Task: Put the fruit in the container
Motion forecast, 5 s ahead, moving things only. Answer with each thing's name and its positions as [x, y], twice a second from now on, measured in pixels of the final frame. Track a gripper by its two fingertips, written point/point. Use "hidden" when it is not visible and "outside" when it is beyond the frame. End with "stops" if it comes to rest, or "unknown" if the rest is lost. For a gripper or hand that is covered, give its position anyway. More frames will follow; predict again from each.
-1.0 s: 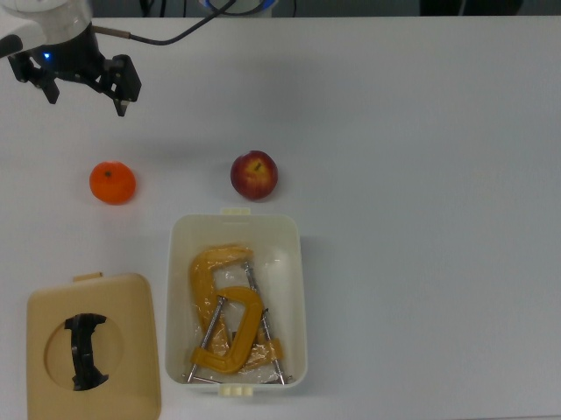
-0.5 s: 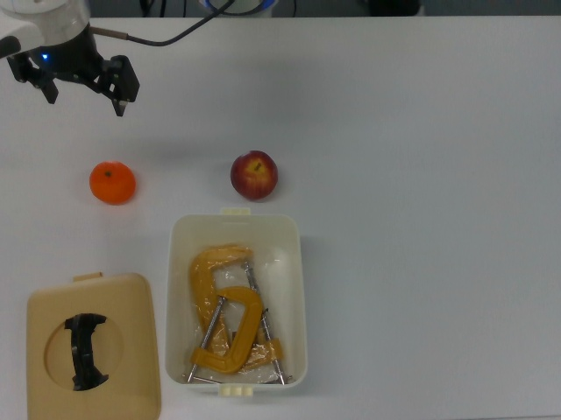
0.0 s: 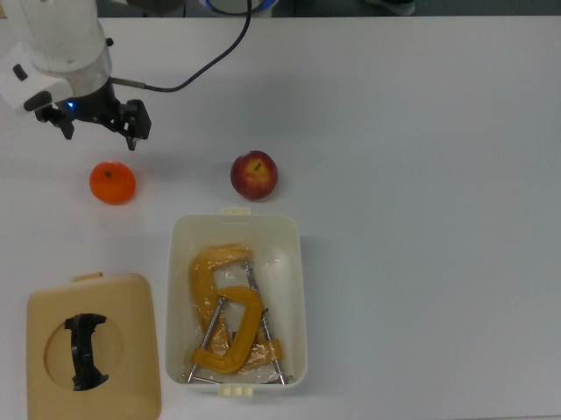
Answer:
orange: [112, 183] [112, 183] [112, 183] [102, 185] [89, 187] [133, 207] [200, 250] [218, 268] stops
gripper: [74, 136]/[132, 146] [78, 154]/[132, 163] [80, 162]/[133, 171] [86, 172]/[127, 180] [77, 175]/[118, 185] [105, 181]/[150, 193] [196, 229]/[239, 242] [191, 221]/[248, 239] [229, 172]/[284, 184] [238, 155]/[288, 163] [232, 172]/[278, 178]

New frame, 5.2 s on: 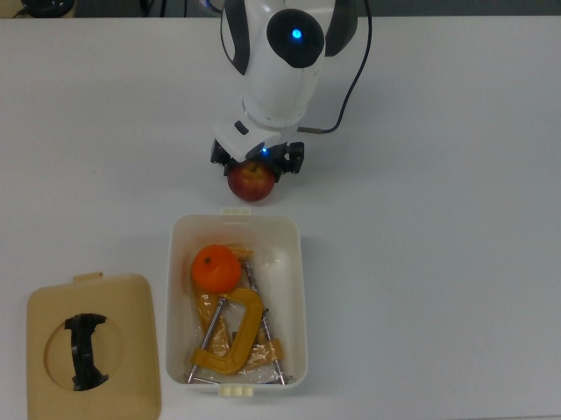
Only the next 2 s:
red apple: [252, 178] [253, 144] [220, 183] [230, 236] [263, 259]
gripper: [230, 173]/[275, 179] [228, 140]/[282, 147] [197, 177]/[254, 189] [195, 223]/[250, 242] [187, 195]/[244, 214]

